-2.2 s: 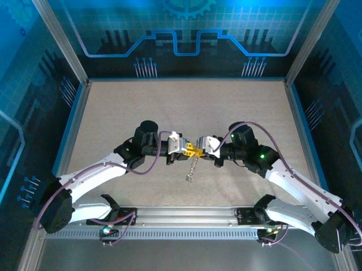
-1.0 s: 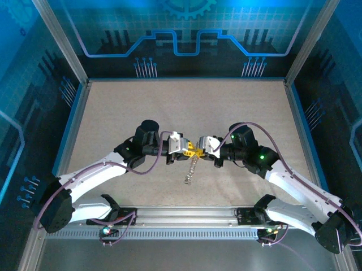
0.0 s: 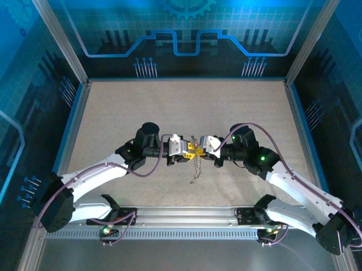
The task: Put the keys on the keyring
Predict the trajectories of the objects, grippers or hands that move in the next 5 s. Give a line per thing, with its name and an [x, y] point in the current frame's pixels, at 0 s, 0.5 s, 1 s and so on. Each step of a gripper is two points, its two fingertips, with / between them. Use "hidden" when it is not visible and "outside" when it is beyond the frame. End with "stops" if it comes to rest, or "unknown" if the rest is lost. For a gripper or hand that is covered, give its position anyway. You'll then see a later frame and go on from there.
robot's left gripper: [195, 150]/[195, 155] [195, 150]/[195, 153] [195, 152]/[195, 152] [194, 153]/[194, 153] [194, 154]/[194, 154] [194, 153]/[194, 154] [193, 153]/[193, 153] [192, 156]/[192, 156] [191, 157]/[191, 157] [193, 155]/[193, 155] [193, 153]/[193, 159]
robot's right gripper: [197, 151]/[197, 151] [197, 150]/[197, 150] [197, 152]/[197, 149] [201, 156]/[203, 148] [198, 161]/[199, 151] [196, 161]/[196, 155] [194, 164]/[194, 161] [196, 160]/[196, 160] [200, 157]/[200, 157] [199, 152]/[199, 152] [206, 144]/[206, 144]

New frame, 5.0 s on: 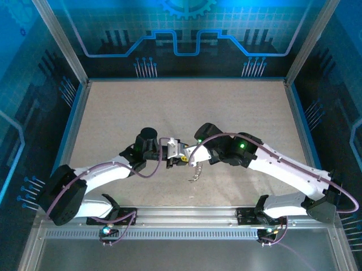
grey metal keyring plate with tagged keys: [197, 162] [194, 154] [203, 146] [189, 142] [177, 148] [181, 156] [186, 159] [190, 162] stops
robot's left gripper: [193, 153]/[193, 158] [181, 134]/[187, 152] [131, 117]/[150, 117] [124, 122]/[143, 119] [120, 124]/[139, 121] [119, 129]/[139, 126] [112, 133]/[132, 129] [105, 132]/[125, 127] [111, 131]/[132, 130] [119, 130]/[138, 130] [114, 127]/[133, 125]
robot's right gripper: [206, 144]/[206, 144] [206, 132]/[206, 132] [213, 122]/[213, 121] [200, 123]/[200, 123] [185, 131]/[184, 131] [198, 151]/[198, 150] [213, 163]/[212, 163] [221, 170]/[221, 167] [218, 141]/[233, 123] [232, 141]/[251, 135] [233, 133]/[253, 129]

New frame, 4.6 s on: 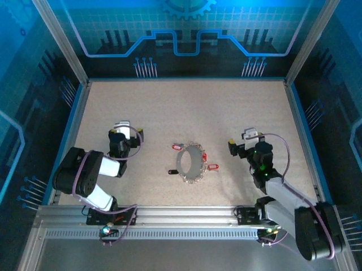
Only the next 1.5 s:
robot's right gripper: [233, 139]/[253, 134] [232, 132]/[252, 128] [236, 126]/[255, 124] [236, 126]/[255, 124]

